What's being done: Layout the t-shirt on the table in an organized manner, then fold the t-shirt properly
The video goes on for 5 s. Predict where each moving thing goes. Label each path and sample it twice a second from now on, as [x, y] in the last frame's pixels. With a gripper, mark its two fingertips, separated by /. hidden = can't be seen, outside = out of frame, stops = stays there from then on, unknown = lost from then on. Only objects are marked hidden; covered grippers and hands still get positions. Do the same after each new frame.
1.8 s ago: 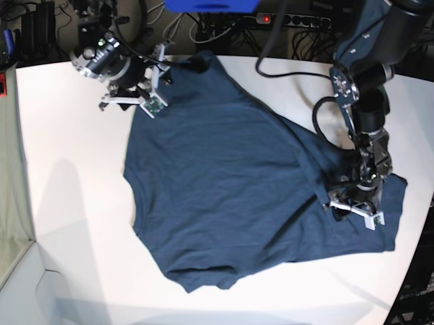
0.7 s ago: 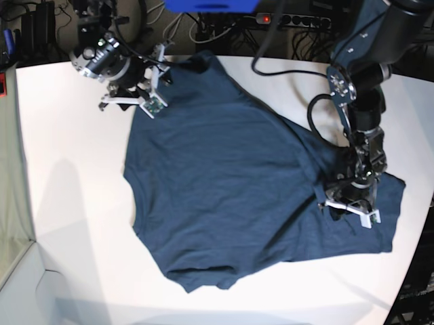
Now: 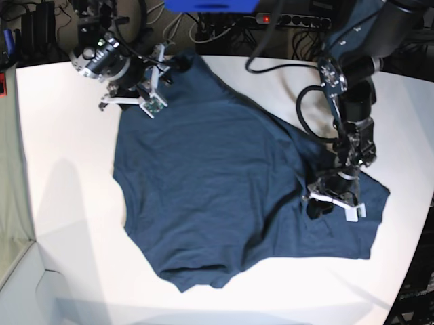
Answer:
dark blue t-shirt: [222, 181] [221, 181] [252, 171] [257, 169] [261, 168] [258, 169] [255, 170] [249, 170] [260, 162] [271, 155] [281, 149]
robot's left gripper: [319, 212]/[309, 216] [324, 207]/[316, 212] [368, 189]/[360, 194] [373, 186]/[364, 189] [364, 177]/[356, 181] [368, 176]/[360, 182] [355, 185]/[351, 188] [358, 185]/[357, 186] [385, 139]/[385, 139] [416, 57]/[415, 57] [402, 45]/[397, 49]
robot's right gripper: [169, 86]/[151, 101] [169, 86]/[151, 101] [168, 85]/[151, 100] [170, 86]/[152, 101] [170, 86]/[152, 101] [170, 86]/[152, 101] [169, 86]/[152, 101] [169, 86]/[152, 101] [169, 91]/[151, 106] [171, 93]/[153, 108] [192, 90]/[175, 107]

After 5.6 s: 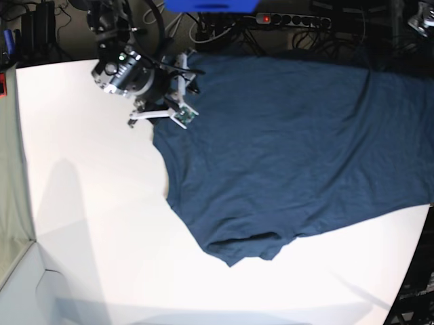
dark blue t-shirt: [293, 142] [293, 142] [288, 143] [259, 146] [244, 148] [239, 148] [237, 148] [234, 156] [227, 170] [236, 173] [245, 173]
robot's left gripper: outside/[425, 56] outside [427, 117]/[400, 128] [391, 154]/[362, 163] [381, 192]/[355, 202] [406, 198]/[377, 206] [387, 133]/[358, 140] [366, 167]/[361, 169] [369, 196]/[367, 197] [391, 193]/[389, 194] [408, 172]/[383, 183]
robot's right gripper: [195, 96]/[180, 113] [209, 141]/[209, 141] [193, 166]/[192, 166] [148, 167]/[148, 167] [134, 153]/[134, 154] [121, 140]/[120, 141] [142, 157]/[141, 158] [144, 170]/[144, 171] [141, 205]/[141, 205] [130, 207]/[121, 211] [133, 174]/[115, 184]

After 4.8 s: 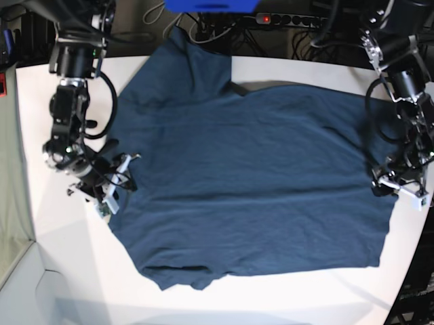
dark blue t-shirt: [244, 173] [245, 173] [245, 173] [245, 173] [245, 173] [240, 171] [235, 177] [237, 191] [239, 200] stops
robot's left gripper: [396, 184]/[375, 193] [425, 128]/[400, 139] [412, 120]/[389, 130] [400, 124]/[399, 125] [399, 124]/[399, 125] [399, 125]/[398, 125] [400, 150]/[399, 150] [410, 165]/[410, 166] [403, 176]/[403, 176] [399, 178]/[392, 182] [416, 156]/[394, 169]
robot's right gripper: [133, 190]/[117, 197] [138, 145]/[120, 155] [137, 131]/[119, 141] [148, 89]/[130, 98] [162, 74]/[144, 82] [159, 85]/[158, 86] [116, 116]/[115, 117] [112, 152]/[110, 153] [120, 177]/[119, 177] [127, 184]/[119, 186] [115, 174]/[92, 183]

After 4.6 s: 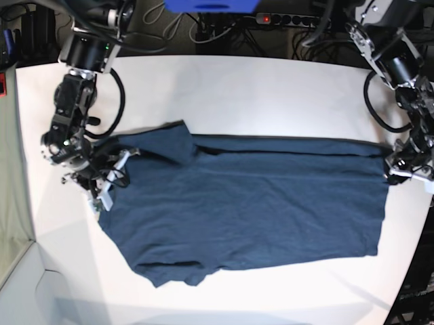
dark blue t-shirt: [239, 200] [239, 200] [239, 200] [239, 200] [239, 200] [239, 200] [239, 200] [237, 174] [236, 151] [235, 143] [235, 141]
robot's left gripper: [402, 176]/[389, 185] [410, 153]/[389, 166] [391, 161]/[371, 171] [386, 164]/[373, 170] [385, 164]/[375, 169] [384, 162]/[377, 166] [381, 162]/[380, 163] [378, 137]/[376, 137] [386, 114]/[384, 114] [388, 100]/[378, 102] [393, 89]/[372, 92]
robot's right gripper: [127, 183]/[111, 188] [114, 173]/[91, 182] [114, 165]/[91, 174] [108, 165]/[85, 173] [92, 162]/[68, 168] [99, 145]/[76, 150] [96, 149]/[93, 149] [88, 121]/[86, 121] [87, 84]/[86, 84] [88, 78]/[86, 79] [89, 79]/[87, 80]

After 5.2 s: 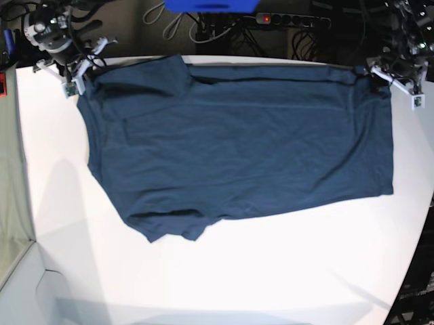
robot's left gripper: [395, 83]/[373, 86] [420, 97]/[399, 104] outside/[414, 105] outside/[415, 113] [433, 102]/[411, 105] [433, 104]/[411, 108] [433, 104]/[411, 108] outside/[419, 109] outside/[426, 154] [415, 175]/[397, 182] [397, 173]/[380, 181]
robot's right gripper: [92, 79]/[90, 79] [94, 80]/[92, 81] [98, 72]/[87, 75] [103, 70]/[79, 75] [124, 96]/[100, 102] [120, 92]/[107, 96] [110, 129]/[109, 129] [130, 139]/[117, 144] [140, 187]/[117, 196] [139, 215]/[119, 219] [141, 217]/[121, 219]

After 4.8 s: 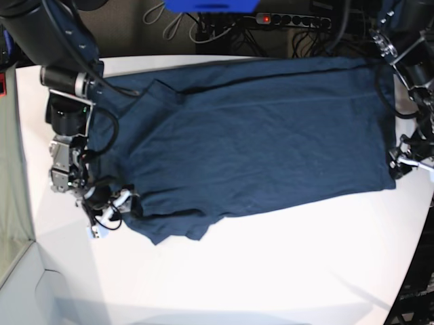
dark blue t-shirt: [237, 139] [237, 139] [237, 140] [237, 140] [235, 141] [229, 145] [224, 146] [223, 139] [221, 134] [221, 131] [221, 129]
robot's left gripper: [409, 169]/[393, 178] [390, 175]/[374, 184] [383, 175]/[381, 177] [382, 175]/[380, 176] [381, 177]/[380, 178] [372, 199]/[370, 199] [364, 208]/[362, 209] [369, 186]/[367, 186] [369, 165]/[367, 165] [388, 164]/[386, 165] [398, 158]/[396, 159]
robot's right gripper: [140, 218]/[120, 220] [141, 217]/[122, 219] [144, 219]/[125, 220] [138, 218]/[118, 218] [134, 214]/[133, 215] [98, 224]/[97, 224] [80, 207]/[79, 207] [79, 178]/[77, 177] [91, 168]/[89, 168] [90, 166]/[89, 166] [86, 174]/[85, 174]

